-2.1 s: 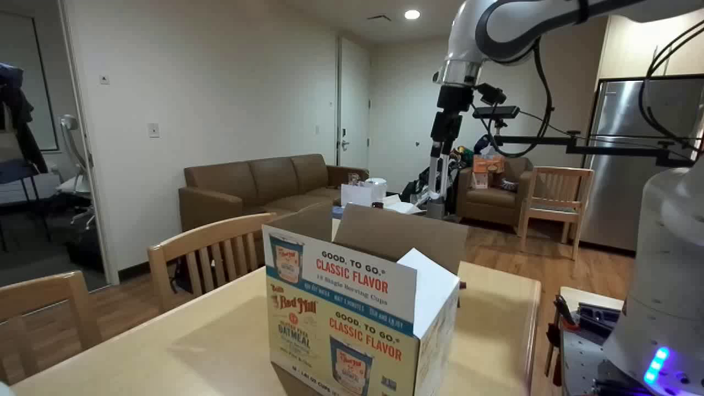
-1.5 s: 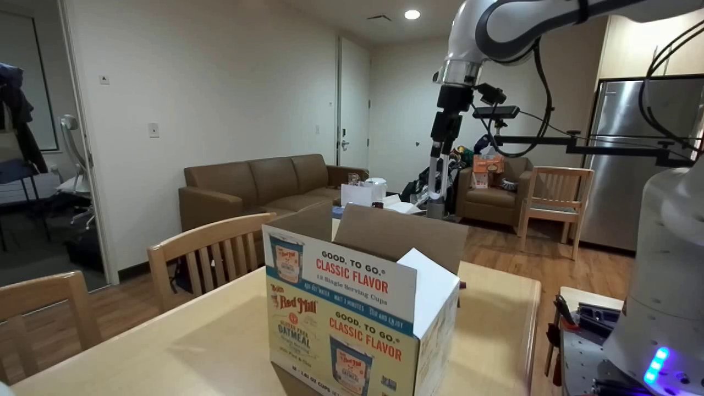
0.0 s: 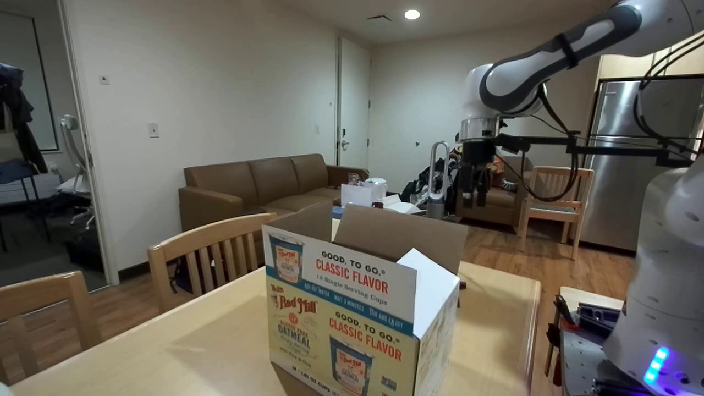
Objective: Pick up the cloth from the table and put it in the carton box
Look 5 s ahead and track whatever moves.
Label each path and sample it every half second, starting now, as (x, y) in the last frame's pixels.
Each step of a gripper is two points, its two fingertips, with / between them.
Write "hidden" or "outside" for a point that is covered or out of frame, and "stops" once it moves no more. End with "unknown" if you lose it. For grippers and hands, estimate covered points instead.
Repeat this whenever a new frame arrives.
gripper: (482, 207)/(469, 208) (494, 232)/(486, 234) (498, 239)/(491, 241) (493, 244)/(491, 253) (457, 253)/(459, 266) (458, 278)/(462, 291) (453, 286)/(462, 300) (442, 279)/(454, 293) (437, 275)/(449, 288) (452, 277)/(464, 290) (448, 278)/(463, 290)

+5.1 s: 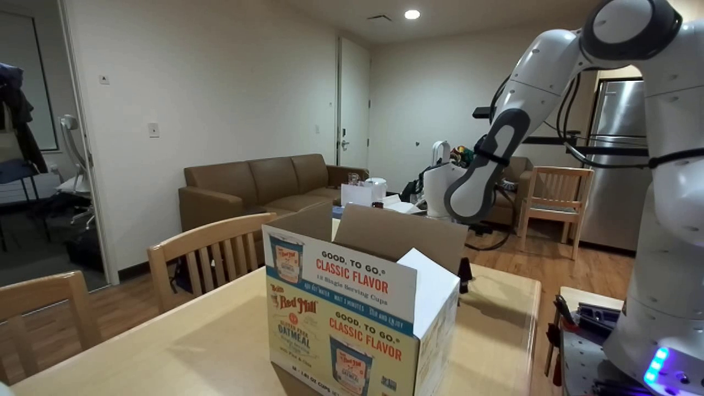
maroon cloth: (445, 291) (449, 294) (453, 295) (455, 293) hidden hidden (408, 212) (392, 206) (377, 203) (370, 221) (364, 238)
gripper: (448, 279)/(463, 291) (451, 289)/(462, 298) (458, 295)/(461, 297) (456, 280)/(457, 281) (445, 257)/(446, 258) (432, 231)/(433, 232) (417, 205)/(417, 206) (400, 197)/(401, 198) (377, 193)/(378, 193) (360, 201)/(361, 202) (368, 237)/(369, 237)

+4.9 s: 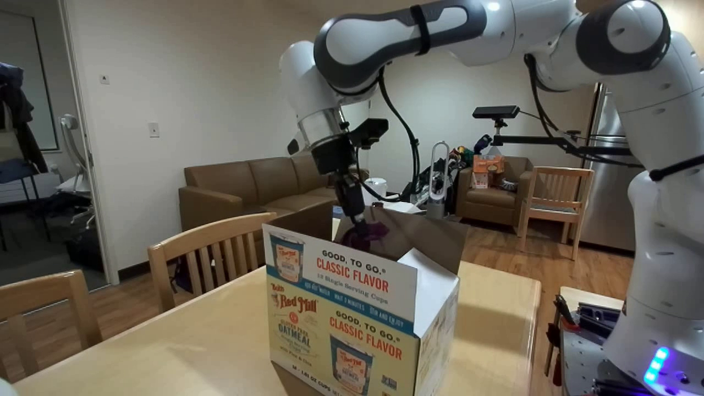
gripper: (363, 233)/(364, 233) (400, 263)/(401, 263) (406, 285)/(407, 285) (406, 296)/(409, 295) (404, 296)/(414, 295) (393, 287)/(409, 287) (372, 268)/(389, 271) (353, 248)/(370, 254) (348, 210)/(363, 221) (372, 169)/(378, 179) (401, 154)/(405, 163)

